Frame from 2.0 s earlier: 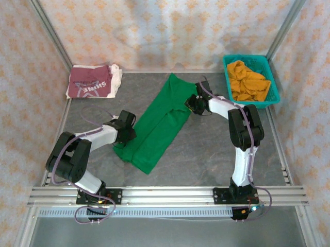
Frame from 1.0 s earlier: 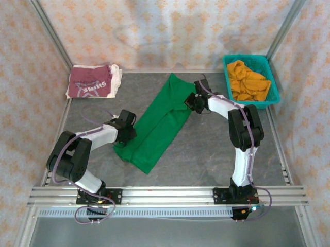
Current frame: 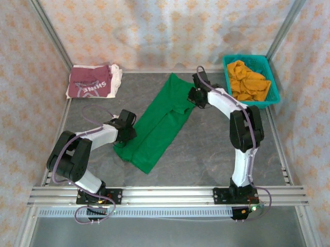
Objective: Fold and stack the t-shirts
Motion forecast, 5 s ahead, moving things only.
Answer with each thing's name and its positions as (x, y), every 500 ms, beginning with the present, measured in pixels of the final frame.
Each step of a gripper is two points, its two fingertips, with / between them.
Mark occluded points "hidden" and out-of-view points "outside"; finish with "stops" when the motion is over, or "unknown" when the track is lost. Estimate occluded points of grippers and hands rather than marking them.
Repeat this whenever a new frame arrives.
green t-shirt: (158, 121) (160, 119) (162, 116) (164, 112) (164, 112) (164, 112) (164, 112) (164, 112) (165, 112) (169, 113) (175, 113)
robot's left gripper: (127, 136)/(130, 135) (129, 136)/(131, 135) (137, 129)/(141, 128) (131, 133)/(136, 132) (130, 143)/(134, 142) (131, 143)/(131, 143) (130, 146)/(130, 146) (123, 146)/(128, 143) (137, 117)/(142, 116) (148, 127)/(151, 126) (158, 127)/(162, 127)
robot's right gripper: (191, 99)/(194, 101) (185, 99)/(187, 99) (179, 83)/(181, 84) (174, 92)/(177, 93) (166, 111)/(169, 112) (153, 114)/(153, 114) (156, 115)/(156, 115) (156, 116)/(158, 116) (179, 110)/(181, 111) (179, 108)/(182, 109) (187, 105)/(189, 107)

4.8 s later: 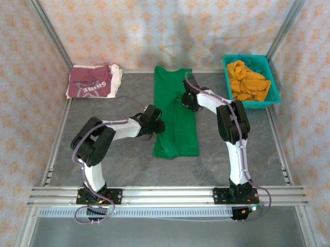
green t-shirt: (175, 113) (175, 113) (175, 113) (175, 113) (175, 113) (175, 113) (172, 117) (172, 105) (172, 101) stops
robot's left gripper: (159, 128)/(162, 127) (148, 127)/(155, 126) (150, 149)/(157, 150) (152, 152)/(153, 152) (152, 151)/(152, 151) (151, 151)/(151, 151) (148, 157)/(148, 157) (146, 125)/(146, 125) (149, 106)/(149, 106) (149, 96)/(151, 95) (143, 100)/(150, 100)
robot's right gripper: (186, 104)/(188, 105) (187, 110)/(192, 113) (190, 136)/(196, 140) (190, 136)/(196, 140) (191, 148)/(198, 152) (192, 152)/(192, 152) (191, 156)/(191, 156) (192, 126)/(192, 126) (191, 108)/(191, 108) (188, 98)/(189, 99) (190, 100)/(193, 102)

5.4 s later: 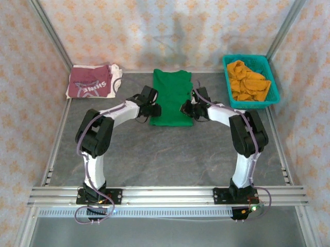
green t-shirt: (172, 98) (169, 104) (164, 113) (164, 113) (164, 113) (164, 113) (164, 113) (164, 113) (164, 116) (164, 116) (165, 113)
robot's left gripper: (154, 112)/(159, 112) (150, 126)/(154, 126) (138, 136)/(145, 134) (143, 142)/(150, 140) (146, 142)/(151, 140) (146, 141)/(146, 141) (146, 142)/(146, 142) (145, 142)/(145, 142) (143, 142)/(143, 142) (142, 144)/(142, 144) (143, 109)/(143, 109)
robot's right gripper: (182, 110)/(183, 111) (178, 125)/(178, 126) (180, 123)/(183, 126) (182, 127)/(185, 129) (182, 128)/(186, 130) (187, 133)/(193, 137) (184, 138)/(189, 142) (180, 137)/(184, 141) (182, 137)/(182, 137) (184, 144)/(184, 144) (187, 103)/(187, 103)

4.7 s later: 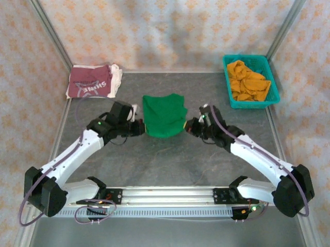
green t-shirt: (164, 115) (166, 112) (165, 108) (164, 103) (163, 109) (163, 117) (163, 120) (166, 120) (169, 119) (169, 118) (169, 115)
robot's left gripper: (144, 129)/(144, 129) (142, 103)/(142, 103) (137, 87)/(143, 86) (141, 101)/(149, 101) (146, 112)/(153, 111) (140, 120)/(147, 118) (134, 115)/(145, 112) (146, 122)/(155, 120) (155, 118)/(159, 117) (155, 117)/(155, 117) (157, 110)/(158, 110)
robot's right gripper: (186, 126)/(186, 126) (187, 99)/(187, 99) (178, 82)/(181, 84) (177, 94)/(178, 95) (174, 111)/(175, 111) (173, 120)/(177, 122) (181, 106)/(191, 112) (178, 113)/(187, 118) (178, 112)/(186, 118) (179, 112)/(187, 118) (186, 108)/(196, 113)

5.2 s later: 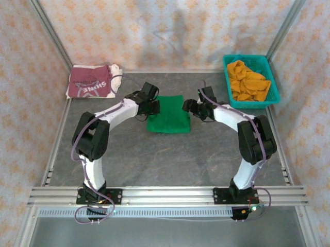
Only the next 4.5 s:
green t-shirt: (169, 114) (146, 94) (126, 80) (112, 75) (101, 72) (99, 74) stops
robot's left gripper: (154, 110)/(154, 110) (137, 85)/(137, 85) (110, 61)/(110, 61) (95, 58)/(95, 58) (84, 65)/(85, 65) (55, 63)/(67, 63) (83, 85)/(102, 80) (93, 117)/(110, 113) (100, 119)/(116, 117) (99, 115)/(117, 113)
robot's right gripper: (185, 108)/(195, 112) (168, 104)/(178, 106) (158, 105)/(168, 105) (157, 105)/(168, 106) (158, 106)/(170, 107) (160, 103)/(172, 103) (191, 97)/(210, 96) (230, 106)/(249, 114) (229, 117)/(246, 123) (225, 111)/(242, 116)

